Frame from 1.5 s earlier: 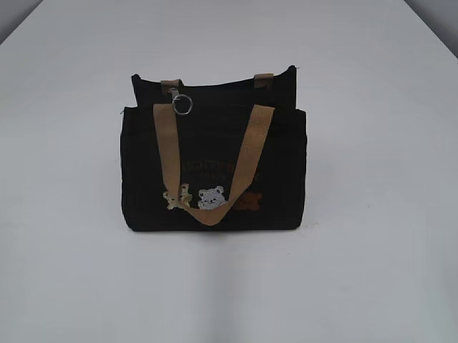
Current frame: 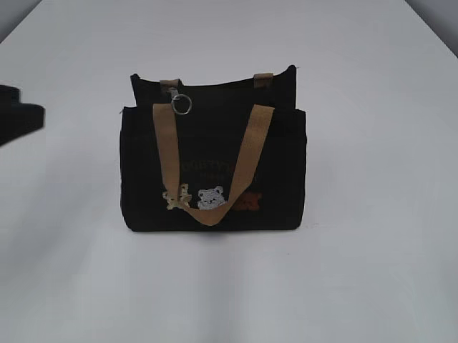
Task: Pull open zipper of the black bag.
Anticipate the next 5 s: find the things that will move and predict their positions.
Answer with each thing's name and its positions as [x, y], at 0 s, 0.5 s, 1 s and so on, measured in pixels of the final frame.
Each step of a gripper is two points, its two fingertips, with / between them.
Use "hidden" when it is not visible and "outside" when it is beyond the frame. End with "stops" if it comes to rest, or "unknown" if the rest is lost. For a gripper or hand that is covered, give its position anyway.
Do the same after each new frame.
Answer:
metal ring zipper pull: [181, 102] [181, 102] [181, 102] [181, 102] hidden [201, 77] [280, 84] [333, 96] hidden hidden hidden
robot's left gripper: [27, 97]/[47, 114] [120, 131]/[135, 152] [155, 138]/[156, 141] [154, 140]/[156, 143] [155, 140]/[156, 143] [155, 138]/[157, 141] [159, 135]/[160, 138] [146, 136]/[156, 146] [57, 146]/[69, 147] outside outside
robot's right gripper: outside outside outside [252, 80]/[270, 52] [174, 113]/[186, 89] [190, 83]/[191, 81] [278, 85]/[279, 85] [314, 87]/[328, 86] [445, 167]/outside outside outside

